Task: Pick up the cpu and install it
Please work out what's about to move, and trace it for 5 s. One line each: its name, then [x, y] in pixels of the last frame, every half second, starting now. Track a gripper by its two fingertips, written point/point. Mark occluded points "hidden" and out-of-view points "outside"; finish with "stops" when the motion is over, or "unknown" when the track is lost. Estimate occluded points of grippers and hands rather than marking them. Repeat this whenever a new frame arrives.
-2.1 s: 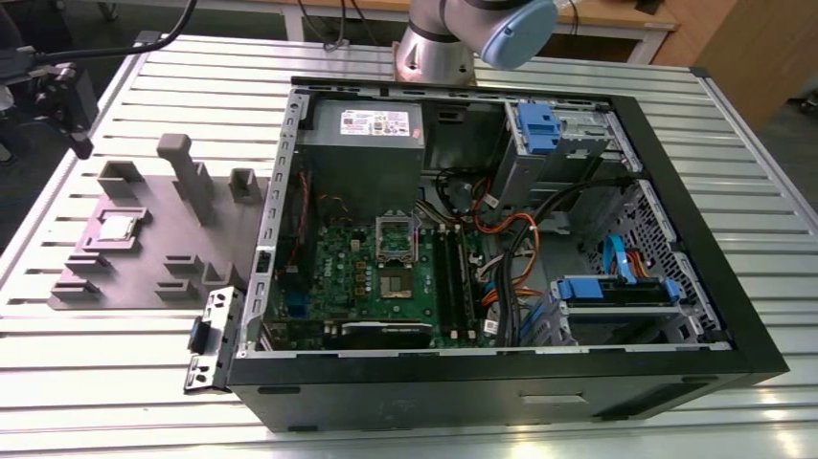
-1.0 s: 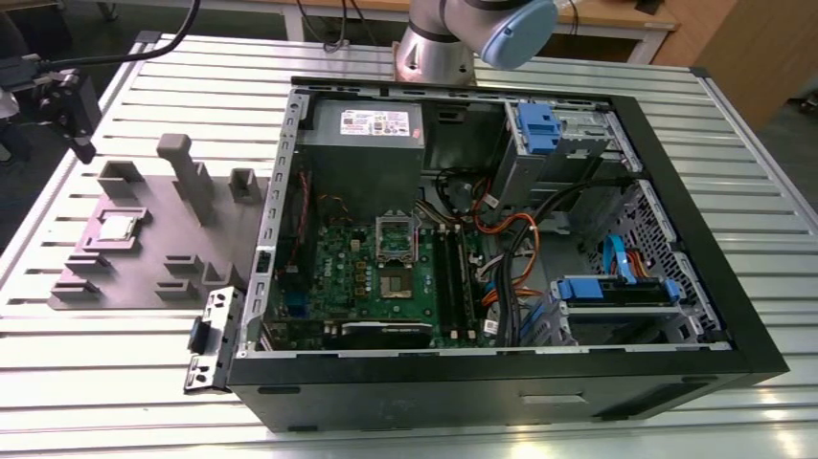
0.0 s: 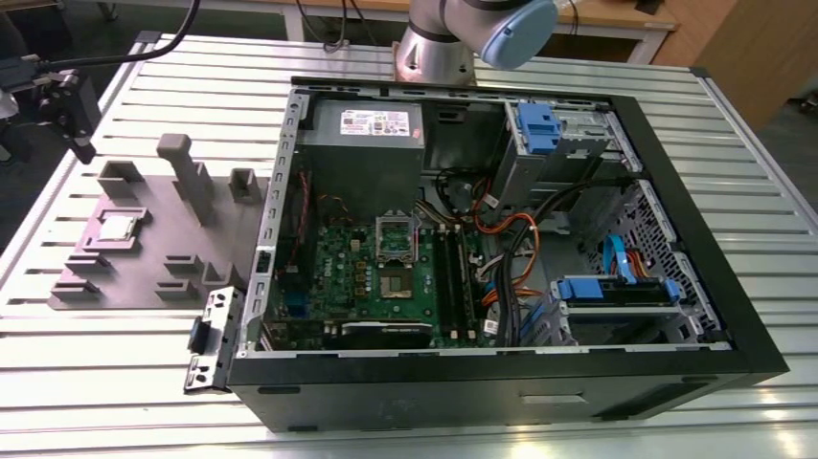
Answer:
gripper: [95, 167]/[40, 167] [95, 168]/[40, 168] [98, 173]/[43, 173] [102, 178]/[46, 180] [106, 183]/[52, 186] [110, 188]/[57, 191] [112, 191]/[59, 194] [112, 192]/[60, 194] [112, 192]/[60, 194] [113, 192]/[61, 195] [116, 198]/[64, 201]

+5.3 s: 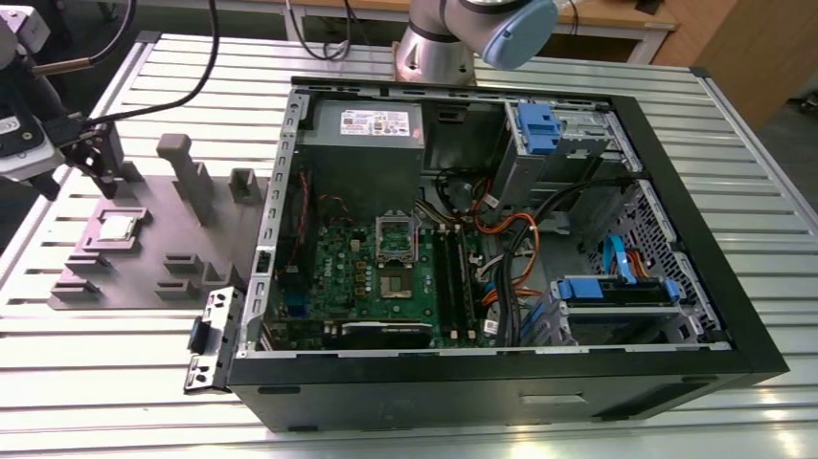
gripper: [119, 202]/[67, 204] [125, 206]/[75, 209] [129, 211]/[80, 212] [133, 216]/[84, 217] [136, 221]/[88, 223] [139, 226]/[92, 227] [143, 230]/[96, 231] [146, 232]/[100, 234] stops

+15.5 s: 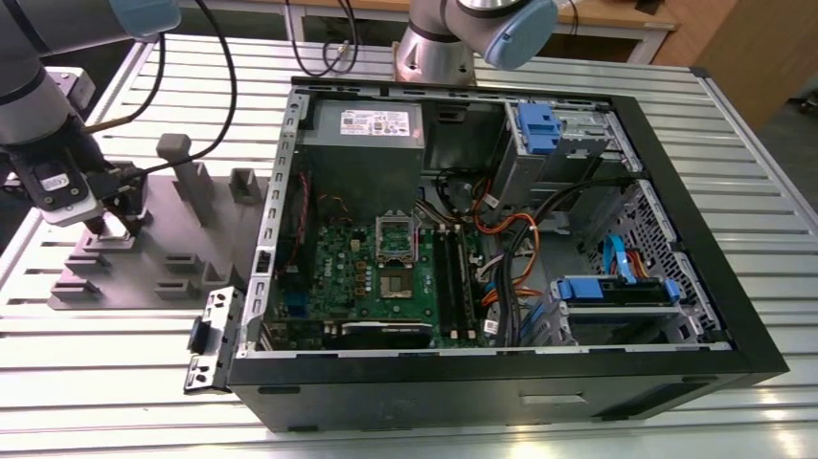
silver square CPU: [116, 227] [116, 226] [115, 225] [113, 224] [111, 222] [109, 219] [107, 217] [106, 216] stops
gripper: [141, 235]/[111, 236] [141, 235]/[111, 236] [140, 234]/[110, 235] [139, 233]/[108, 233] [137, 230]/[106, 231] [135, 228]/[104, 228] [133, 225]/[101, 226] stops

